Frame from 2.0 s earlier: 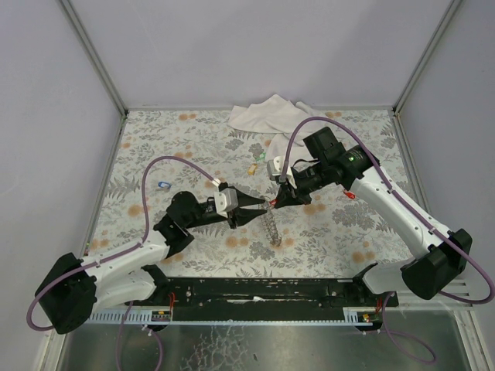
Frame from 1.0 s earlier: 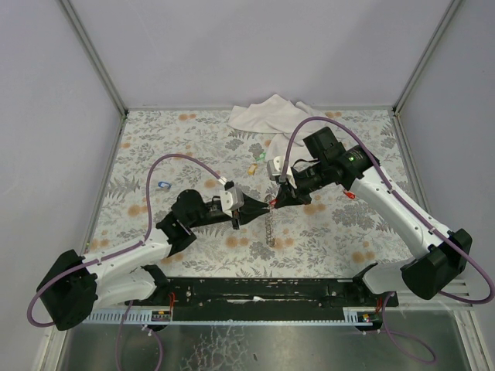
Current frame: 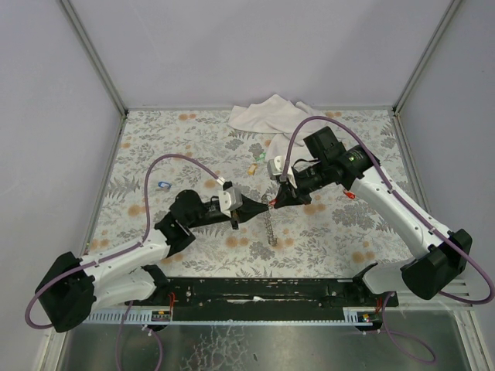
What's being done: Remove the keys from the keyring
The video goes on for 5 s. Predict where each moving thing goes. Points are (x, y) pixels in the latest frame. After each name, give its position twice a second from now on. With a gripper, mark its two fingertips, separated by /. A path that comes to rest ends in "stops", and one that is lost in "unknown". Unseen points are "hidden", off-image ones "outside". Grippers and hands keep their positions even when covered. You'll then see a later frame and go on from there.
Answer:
large metal keyring with small loops: (270, 220) (262, 221) (266, 221) (270, 221) (276, 223) (281, 222) (280, 222) (276, 222) (271, 220) (271, 220) (275, 221)

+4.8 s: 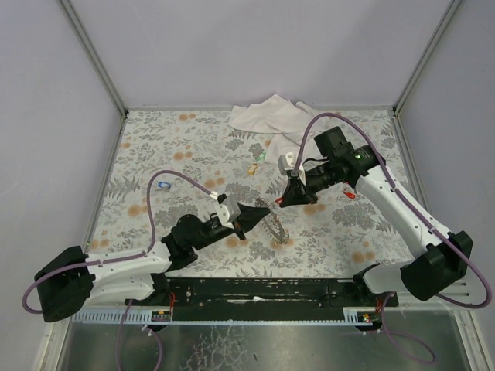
large metal keyring with small loops: (272, 221) (277, 219) (275, 217) (277, 218) (283, 219) (284, 217) (282, 216) (280, 214) (278, 208) (276, 200) (278, 201)
red-tagged key: (280, 200) (281, 200) (282, 198) (282, 198) (282, 198) (282, 198) (282, 197) (282, 197) (281, 192) (279, 183) (280, 182)
robot's left gripper: (270, 210)/(271, 210) (275, 207)/(277, 211) (262, 203)/(266, 211) (273, 198)/(277, 207) (275, 201)/(278, 207) (276, 201)/(279, 207) (275, 198)/(279, 204) (271, 197)/(277, 204) (263, 199)/(269, 203) (265, 197)/(271, 201) (269, 192)/(277, 199)
robot's right gripper: (280, 204)/(280, 204) (282, 203)/(282, 203) (282, 202)/(282, 201) (282, 201)/(282, 201) (282, 201)/(282, 201) (282, 201)/(282, 201) (282, 201)/(282, 201) (282, 201)/(282, 201) (281, 195)/(281, 195) (280, 187)/(280, 186) (281, 186)/(281, 186)

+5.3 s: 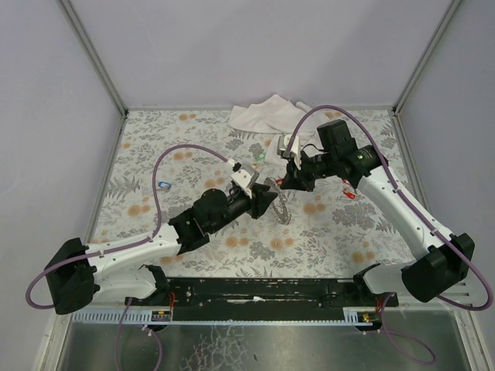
robot's left gripper: (271, 187)/(277, 193) (274, 185)/(279, 189) (273, 184)/(275, 185) (274, 186)/(275, 186) (269, 186)/(269, 187) (272, 192)/(273, 193) (267, 190)/(272, 198) (273, 185)/(280, 194) (273, 185)/(279, 192) stops

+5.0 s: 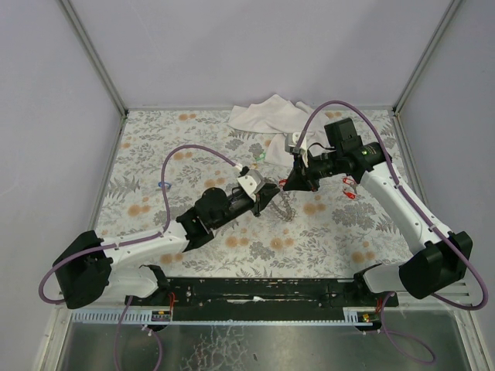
large metal keyring with small loops: (279, 200) (281, 202) (279, 201) (281, 198) (285, 197) (285, 199) (285, 200) (283, 201) (281, 202) (278, 203) (268, 209)

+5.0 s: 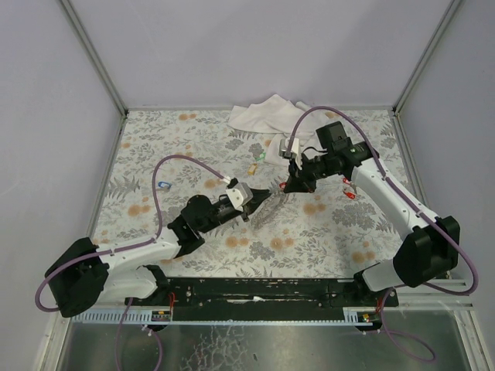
large metal keyring with small loops: (268, 209) (281, 201) (277, 203) (280, 204) stops
robot's left gripper: (270, 191)/(271, 193) (270, 191)/(276, 200) (271, 189)/(278, 197) (278, 190)/(283, 197) (276, 190)/(281, 196) (275, 188)/(281, 195) (274, 185)/(281, 193) (267, 185)/(276, 199) (277, 193)/(284, 202) (276, 191)/(283, 198) (276, 184)/(284, 191)

